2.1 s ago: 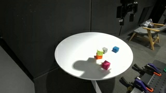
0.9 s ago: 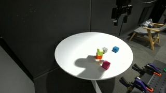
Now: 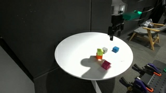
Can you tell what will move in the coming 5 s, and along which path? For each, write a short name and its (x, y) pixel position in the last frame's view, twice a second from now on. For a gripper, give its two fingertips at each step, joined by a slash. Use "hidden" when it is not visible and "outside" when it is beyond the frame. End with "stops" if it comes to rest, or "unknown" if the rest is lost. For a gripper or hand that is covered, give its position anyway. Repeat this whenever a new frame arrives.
gripper: (119, 37)/(112, 40) (115, 43)/(109, 46) (114, 44)/(108, 48) (114, 45)/(108, 48) (112, 48)/(106, 52) (111, 51)/(105, 55) (111, 55)/(105, 60) (110, 57)/(105, 62) (111, 59)/(105, 63) (111, 60)/(105, 64) (111, 60)/(106, 65)

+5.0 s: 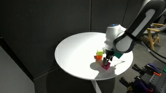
magenta cube: (106, 65) (107, 64) (106, 62) (107, 58) (107, 54) (108, 51) (108, 47) (108, 46) (107, 44) (107, 45) (106, 46)
gripper: (111, 60)/(106, 65) (110, 62)/(107, 65) (109, 60)/(106, 63) (110, 56)/(107, 58) (110, 51)/(107, 54) (109, 47)/(106, 49) (111, 44)/(107, 46) (111, 44)/(108, 46) (110, 43)/(107, 45) (109, 42)/(106, 44) (109, 44)/(106, 46)

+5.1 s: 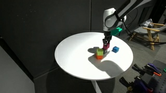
gripper: (109, 44)/(106, 46) (108, 45)/(106, 47) (108, 44)/(105, 46) (108, 45)/(105, 46) (109, 43)/(104, 46) (109, 43)/(104, 46) (110, 40)/(104, 43) (114, 38)/(107, 40) (118, 38)/(110, 39) (118, 41)/(112, 43) (118, 41)/(112, 43)

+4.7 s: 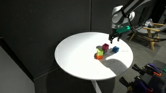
gripper: (118, 41)/(112, 43) (118, 41)/(112, 43) (118, 41)/(111, 43) (117, 40)/(111, 42) (118, 40)/(111, 41) (118, 41)/(111, 43) (118, 42)/(112, 44) (118, 43)/(113, 45) (119, 44)/(113, 47) (119, 45)/(114, 48) (120, 46)/(114, 48)

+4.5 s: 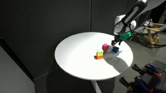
blue cube: (116, 49) (116, 49) (116, 49) (116, 49) (116, 48) (115, 46) (115, 44) (114, 44) (112, 45) (111, 45) (110, 45)
gripper: (119, 45)/(114, 48) (120, 46)/(114, 48) (121, 47)/(115, 50) (120, 49)/(116, 50) (120, 48)/(116, 50) (120, 46)/(116, 48) (119, 44)/(115, 45) (117, 43)/(113, 45) (116, 45)/(112, 46) (114, 45)/(111, 46) (113, 45)/(110, 46)

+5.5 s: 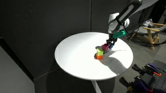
blue cube: (110, 46) (110, 46) (110, 46) (110, 45) (110, 44) (110, 42) stops
gripper: (114, 45)/(110, 47) (114, 45)/(110, 47) (114, 45)/(110, 47) (114, 45)/(110, 47) (113, 43)/(110, 45) (114, 42)/(110, 43) (113, 41)/(110, 42) (113, 41)/(109, 43) (113, 42)/(109, 43) (113, 40)/(110, 42) (114, 40)/(110, 42)

